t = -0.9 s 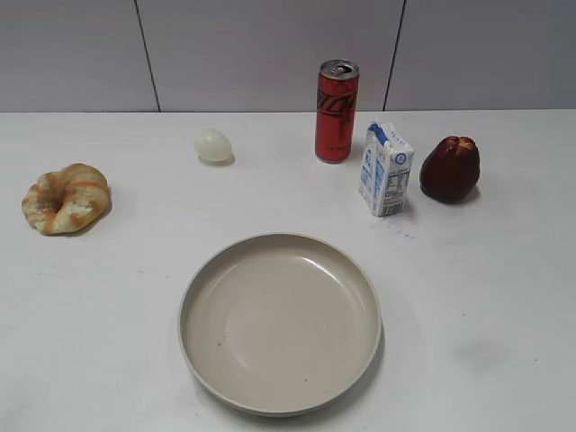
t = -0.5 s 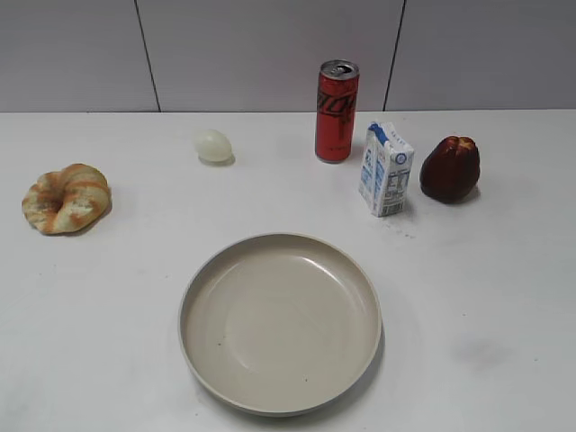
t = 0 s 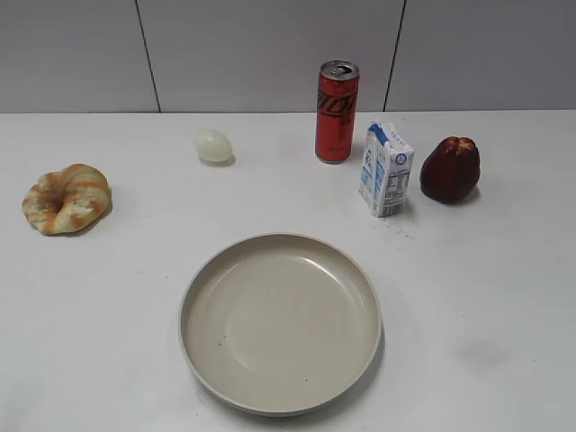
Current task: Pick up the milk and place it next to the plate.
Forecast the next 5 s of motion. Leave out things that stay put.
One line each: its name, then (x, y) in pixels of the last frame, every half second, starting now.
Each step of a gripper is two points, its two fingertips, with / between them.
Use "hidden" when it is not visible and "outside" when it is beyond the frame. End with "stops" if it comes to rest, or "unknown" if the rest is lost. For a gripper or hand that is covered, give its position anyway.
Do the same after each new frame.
blue and white milk carton: (386, 169) (386, 169) (386, 169) (386, 169) (386, 169) (379, 153) (320, 155) (292, 170) (277, 183) (280, 200) (280, 201)
robot's right gripper: outside outside (420, 118)/(472, 103) (368, 151)/(415, 140) (377, 174)/(403, 167) (375, 155)/(393, 148) (320, 159)/(331, 148) (283, 182)/(287, 164) (283, 187)/(282, 168) (286, 206)/(284, 183) (284, 155)/(291, 116)

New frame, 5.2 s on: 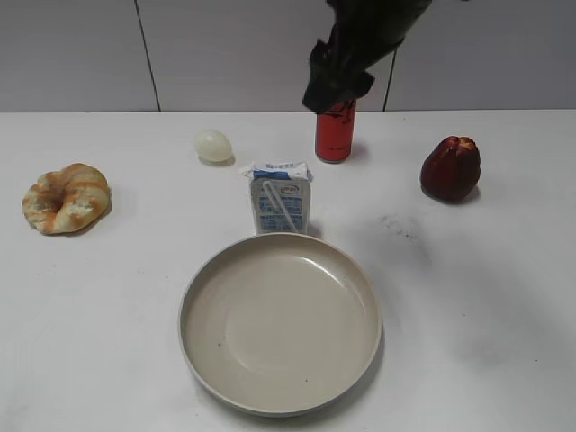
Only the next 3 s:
robot's right gripper: (310, 108)/(333, 70) (446, 72)/(499, 57) (558, 207)/outside outside outside outside outside

